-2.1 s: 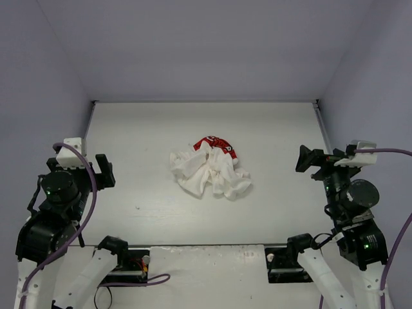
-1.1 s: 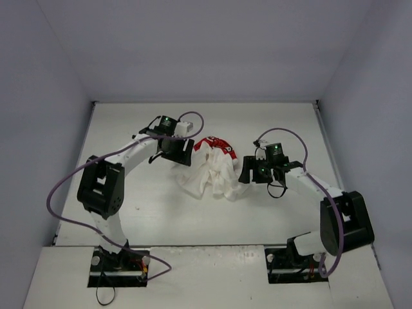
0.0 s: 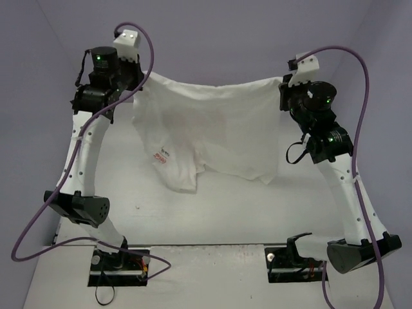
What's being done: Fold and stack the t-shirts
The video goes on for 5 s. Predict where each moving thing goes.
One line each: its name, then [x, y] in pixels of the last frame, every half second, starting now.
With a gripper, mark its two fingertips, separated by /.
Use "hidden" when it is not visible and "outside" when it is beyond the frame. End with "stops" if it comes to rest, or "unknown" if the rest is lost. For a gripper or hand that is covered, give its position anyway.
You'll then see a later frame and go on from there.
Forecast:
white t-shirt with red Coca-Cola print: [205, 130] [199, 99] [215, 121] [209, 126] [204, 81] [203, 113] [202, 160] [198, 171] [196, 170] stops
robot's left gripper: [142, 76]/[144, 77] [105, 46]/[108, 46] [93, 67]/[97, 68] [133, 52]/[136, 53] [113, 18]/[115, 18] [143, 152]/[145, 152] [133, 178]/[151, 174] [138, 151]/[159, 149] [159, 156]/[164, 156] [174, 173]/[185, 171] [158, 146]/[173, 145]
robot's right gripper: [279, 86]/[282, 85] [299, 60]/[302, 59] [333, 57]/[337, 56] [282, 37]/[284, 36] [298, 15]/[301, 14] [274, 145]/[276, 145] [278, 154]/[301, 162] [255, 150]/[277, 154] [243, 160]/[257, 163] [221, 120]/[236, 119] [233, 124]/[255, 124]

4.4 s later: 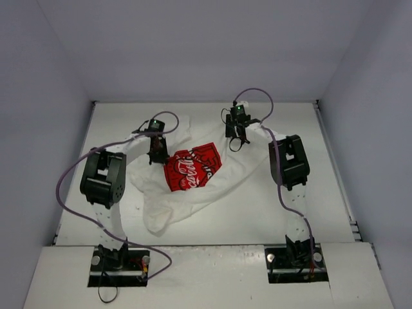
white t-shirt with red Coca-Cola print: [191, 167] [193, 169] [196, 170] [202, 167] [211, 167] [209, 166] [211, 165] [213, 161] [213, 160] [214, 157] [215, 152]
robot's left gripper: [165, 163]/[167, 163] [161, 139]/[177, 137] [164, 156]/[175, 156] [170, 164]/[171, 164] [182, 155]/[195, 154] [175, 138]/[187, 139] [168, 149]/[178, 148] [159, 148]/[173, 144] [143, 160]/[156, 155] [144, 163]/[157, 157] [146, 164]/[159, 157]
robot's right gripper: [230, 135]/[241, 135] [223, 110]/[245, 106] [244, 164]/[261, 167] [233, 142]/[237, 143] [202, 111]/[221, 106] [248, 159]/[265, 163] [251, 157]/[266, 163] [250, 112]/[269, 113] [257, 163]/[271, 166] [260, 167]/[272, 172] [273, 139]/[284, 144]

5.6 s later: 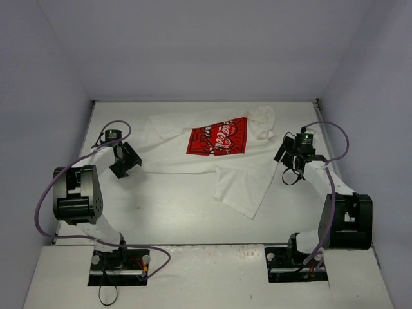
white t-shirt with red Coca-Cola print: [216, 150] [216, 150] [216, 150] [216, 150] [215, 147] [210, 132] [210, 113] [212, 115] [212, 101] [213, 77] [212, 126]
robot's left gripper: [127, 175]/[139, 166] [127, 172]/[136, 164] [132, 169]/[133, 168] [133, 169]/[135, 168] [133, 169]/[134, 168] [126, 130]/[127, 129] [104, 71]/[106, 70] [91, 52]/[92, 50] [112, 36]/[113, 34] [109, 26]/[110, 25] [130, 115]/[131, 113]
robot's right gripper: [277, 157]/[291, 164] [275, 169]/[290, 176] [268, 174]/[284, 183] [262, 171]/[274, 176] [269, 176]/[271, 177] [279, 142]/[281, 142] [306, 81]/[309, 81] [315, 58]/[318, 58] [288, 29]/[290, 29] [293, 12]/[295, 11] [267, 132]/[269, 132]

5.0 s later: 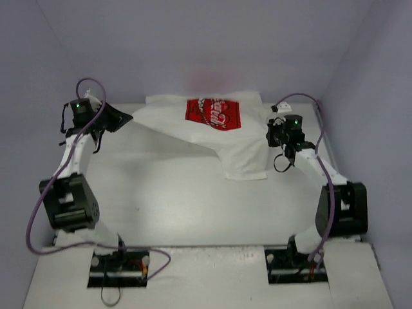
white t-shirt with red Coca-Cola print: [212, 126] [212, 140] [212, 144] [212, 142] [212, 142] [212, 142] [212, 142] [212, 142] [212, 144] stops
robot's left gripper: [130, 115]/[131, 114] [132, 159]/[133, 158] [131, 176]/[132, 175] [129, 161]/[130, 160] [132, 163]/[133, 162] [132, 164]/[134, 163] [132, 164]/[133, 163] [132, 164]/[133, 162] [131, 164]/[132, 163] stops
robot's right gripper: [267, 132]/[269, 132] [276, 156]/[278, 157] [280, 177]/[281, 178] [278, 162]/[279, 162] [265, 162]/[283, 167] [265, 177]/[281, 182] [267, 182]/[284, 188] [273, 187]/[281, 190] [277, 188]/[279, 189] [272, 189]/[287, 195] [276, 181]/[286, 185]

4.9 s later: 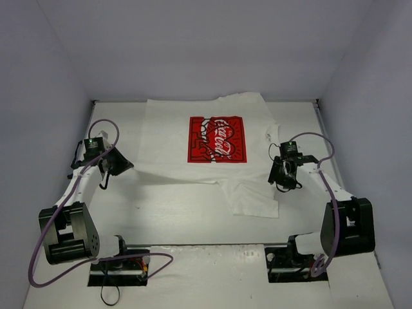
robot's left gripper: [130, 166]/[131, 165] [130, 167]/[131, 166] [130, 168]/[131, 167] [126, 172]/[127, 171] [124, 173]/[125, 172] [130, 160]/[131, 159] [136, 149]/[138, 148] [128, 146]/[139, 140] [147, 159]/[156, 157] [138, 166]/[146, 165] [147, 154]/[163, 152]
robot's right gripper: [272, 183]/[283, 187] [269, 178]/[278, 181] [271, 184]/[276, 185] [277, 181]/[278, 182] [279, 180]/[281, 181] [276, 150]/[278, 151] [277, 154]/[279, 154] [271, 149]/[288, 152] [270, 173]/[276, 174] [261, 181]/[267, 182] [263, 177]/[276, 181]

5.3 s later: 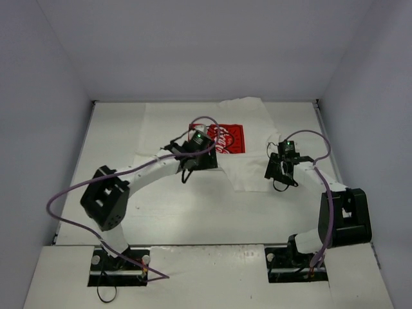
robot's left gripper: [200, 166]/[214, 164] [224, 181]/[236, 179] [232, 187]/[236, 186] [231, 184]/[233, 184] [226, 137]/[228, 137] [225, 128]/[226, 128] [226, 129]/[227, 129] [220, 133]/[221, 132] [222, 143]/[224, 143] [224, 160]/[225, 159] [196, 145]/[210, 142]
robot's right gripper: [268, 178]/[282, 182] [272, 185]/[284, 190] [272, 185]/[281, 189] [273, 184]/[274, 184] [270, 143]/[272, 144] [263, 123]/[265, 124] [264, 113]/[265, 113] [259, 124]/[260, 125] [263, 140]/[265, 140] [266, 154]/[267, 154] [257, 148]/[269, 150]

